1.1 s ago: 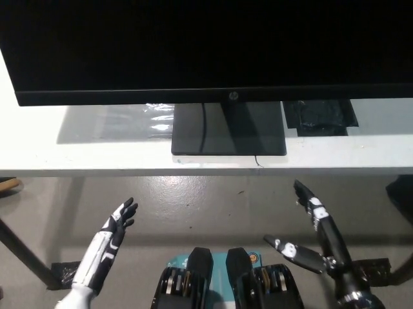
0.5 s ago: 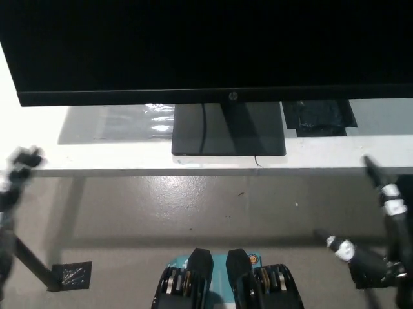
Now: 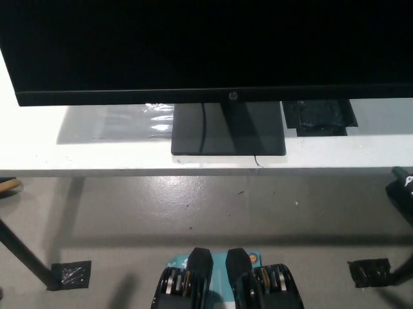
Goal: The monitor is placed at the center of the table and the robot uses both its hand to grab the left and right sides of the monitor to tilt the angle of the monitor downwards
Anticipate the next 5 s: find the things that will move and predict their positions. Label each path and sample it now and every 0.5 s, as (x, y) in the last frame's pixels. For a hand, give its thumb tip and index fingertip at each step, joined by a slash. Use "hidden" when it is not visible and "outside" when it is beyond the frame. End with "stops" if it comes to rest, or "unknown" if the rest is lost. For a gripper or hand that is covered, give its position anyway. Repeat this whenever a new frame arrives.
black HP monitor: (218, 57) (218, 57) (218, 57) (218, 57) (218, 57) (218, 57) (219, 56) (223, 55) (226, 54) (220, 53) (221, 50)
left robot hand: outside outside outside outside outside outside outside outside (11, 13)/(10, 0) (17, 29)/(15, 3) (39, 41)/(26, 14)
right robot hand: (394, 169)/(412, 119) outside outside outside outside outside outside outside outside (401, 75)/(412, 42) (394, 72)/(412, 43)

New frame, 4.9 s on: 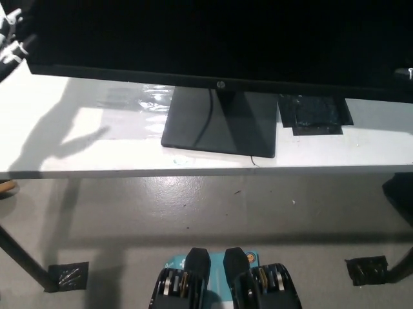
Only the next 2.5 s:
black HP monitor: (221, 50) (223, 48) (225, 46) (227, 46) stops
left robot hand: (34, 38)/(22, 10) (58, 54)/(44, 29) (63, 63)/(48, 39) (45, 118)/(40, 92) (34, 203)/(44, 159) (106, 225)/(124, 192)
right robot hand: (396, 72)/(412, 42) (390, 69)/(412, 43) (396, 70)/(412, 45) outside outside (296, 223)/(323, 164)

